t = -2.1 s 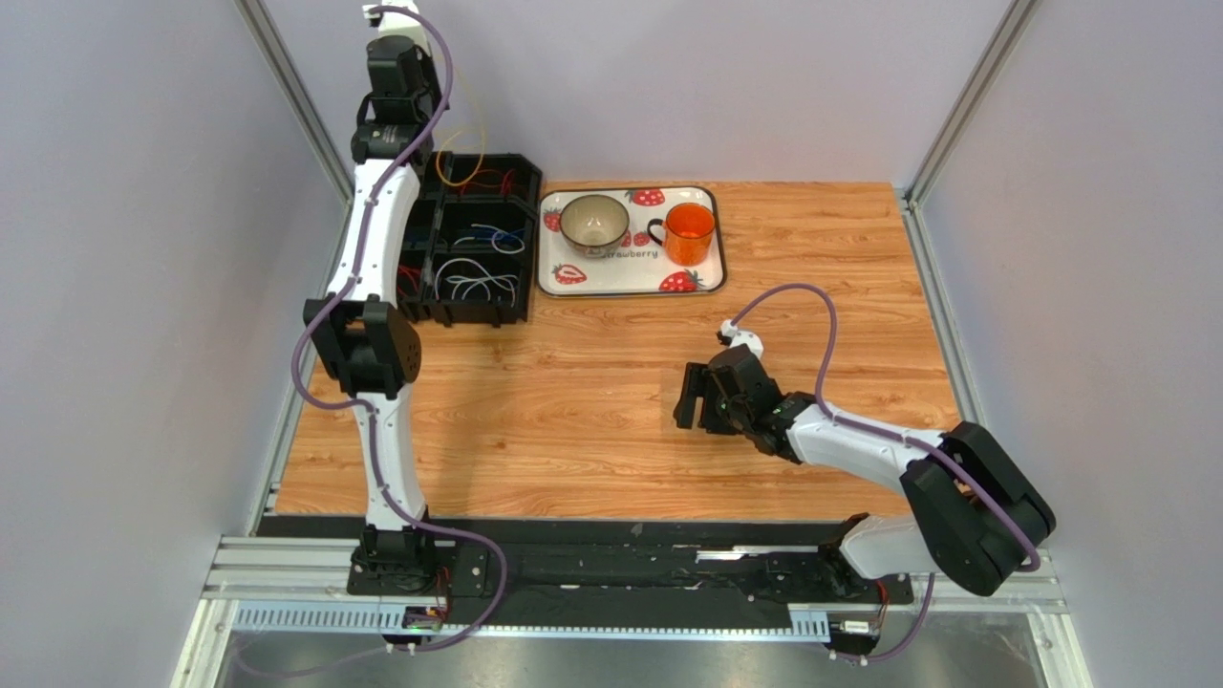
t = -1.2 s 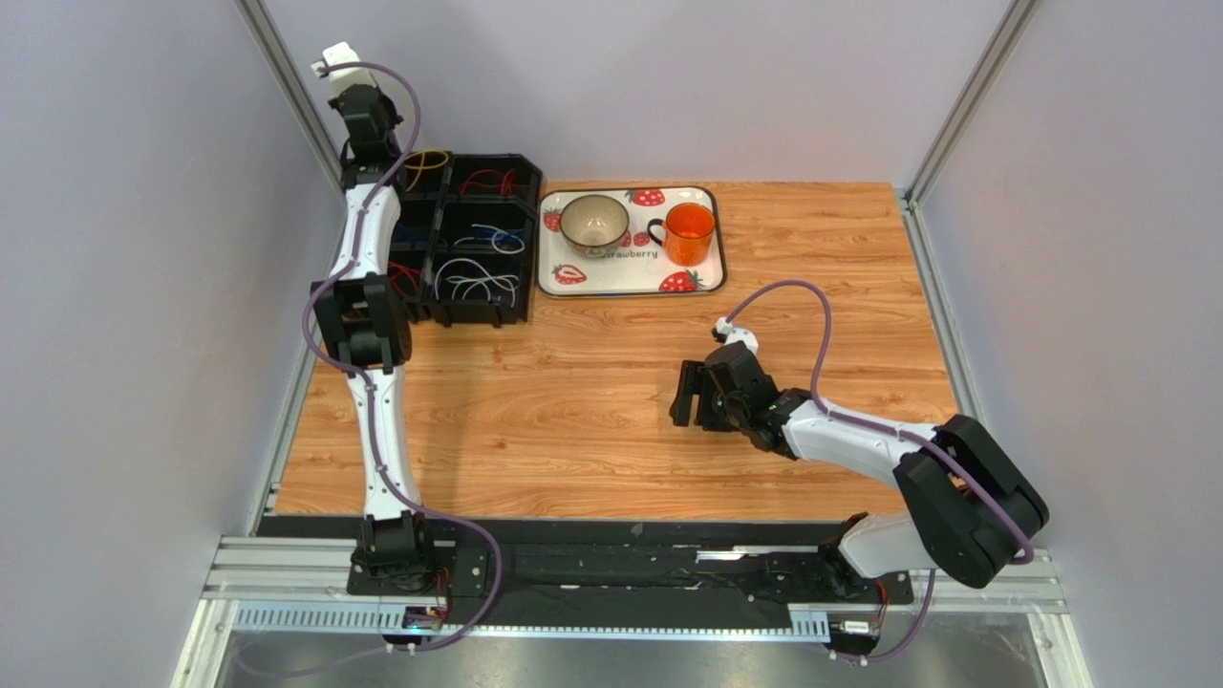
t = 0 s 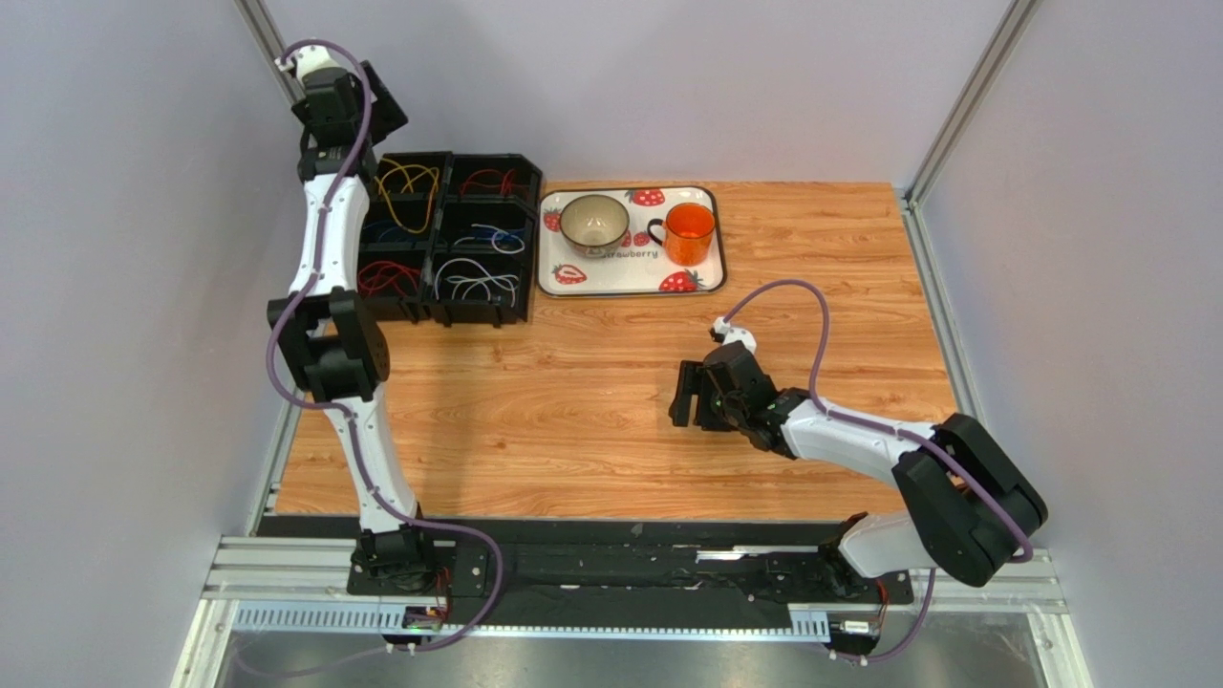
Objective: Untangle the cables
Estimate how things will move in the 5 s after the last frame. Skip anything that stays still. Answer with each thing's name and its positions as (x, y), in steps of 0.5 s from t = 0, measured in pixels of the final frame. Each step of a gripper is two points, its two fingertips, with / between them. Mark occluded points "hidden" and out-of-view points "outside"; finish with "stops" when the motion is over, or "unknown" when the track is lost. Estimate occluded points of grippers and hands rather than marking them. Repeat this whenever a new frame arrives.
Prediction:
robot's left gripper: (349, 130)/(388, 106) (376, 190)/(418, 165) (401, 223)/(445, 204) (395, 224)/(433, 210) (372, 181)/(402, 169) (371, 191)/(396, 180) (376, 189)/(391, 182) (376, 186)/(387, 181) (377, 193)/(387, 188) (381, 190)/(381, 190) (365, 125)/(365, 125)

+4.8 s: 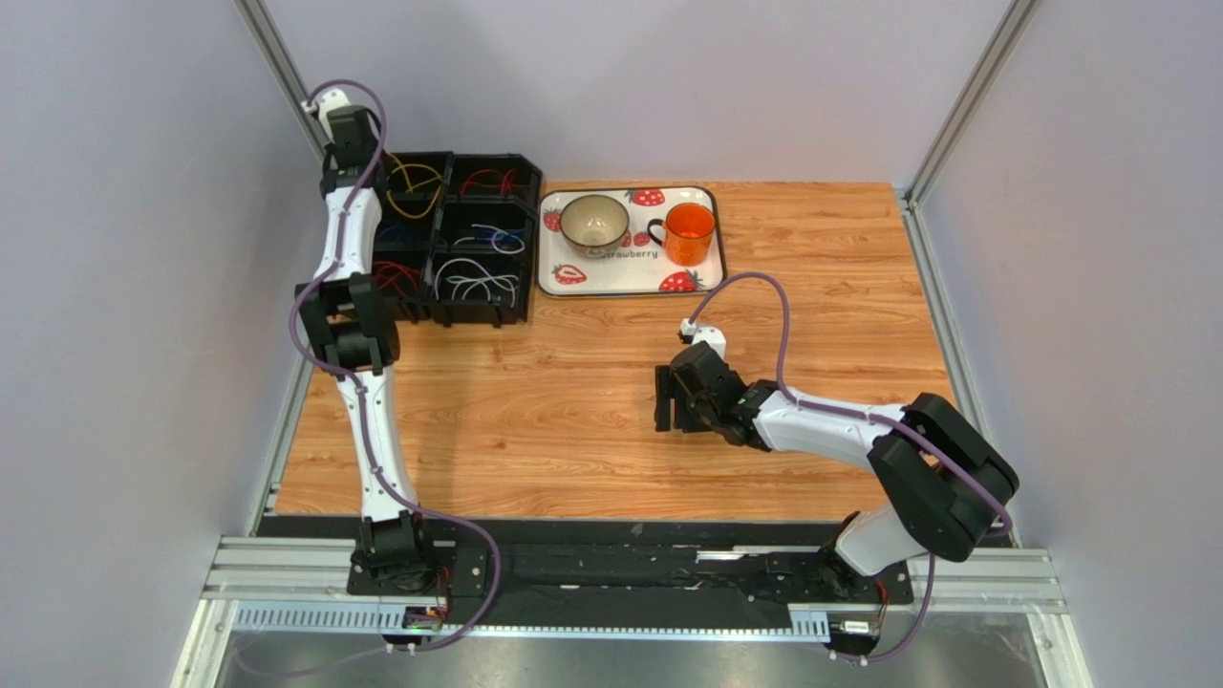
robot's left gripper: (373, 163)/(373, 163) (367, 80)/(367, 80) (397, 130)/(397, 130) (385, 141)/(411, 129) (373, 163)/(408, 143) (382, 156)/(420, 133) (393, 244)/(434, 219) (406, 359)/(450, 339) (403, 383)/(449, 371) (418, 384)/(465, 377) (423, 382)/(470, 377)
robot's right gripper: (658, 415)/(695, 413) (658, 415)/(695, 413) (656, 414)/(694, 412) (656, 414)/(693, 411) (656, 414)/(693, 411) (656, 413)/(693, 411) (655, 416)/(692, 413) (662, 428)/(702, 424) (693, 345)/(751, 345) (796, 351)/(856, 358) (818, 356)/(873, 371)

